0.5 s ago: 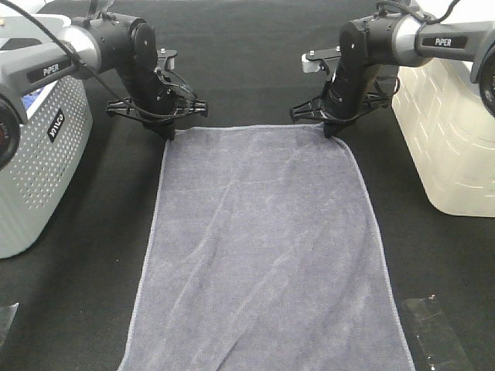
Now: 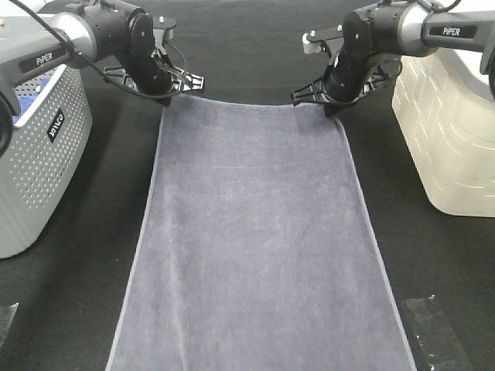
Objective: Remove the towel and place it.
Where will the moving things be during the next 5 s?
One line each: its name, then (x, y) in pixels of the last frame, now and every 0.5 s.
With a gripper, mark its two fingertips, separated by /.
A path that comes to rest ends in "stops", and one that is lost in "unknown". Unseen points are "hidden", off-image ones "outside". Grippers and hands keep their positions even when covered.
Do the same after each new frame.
grey towel: (258, 249) (260, 238) (261, 228) (260, 232) (259, 236) stops
left gripper: (165, 105)/(169, 105) (173, 80)/(178, 80) (181, 56)/(186, 56) (179, 66)/(184, 66) (177, 75)/(182, 76) (180, 73)/(184, 69) (190, 69)/(191, 49) (197, 40)/(199, 14) outside outside outside
right gripper: (327, 116)/(331, 116) (328, 86)/(332, 85) (329, 56)/(333, 54) (325, 73)/(328, 70) (321, 89)/(323, 83) (322, 90)/(323, 71) (325, 73)/(325, 49) (334, 38)/(334, 12) (330, 9)/(332, 1) outside outside

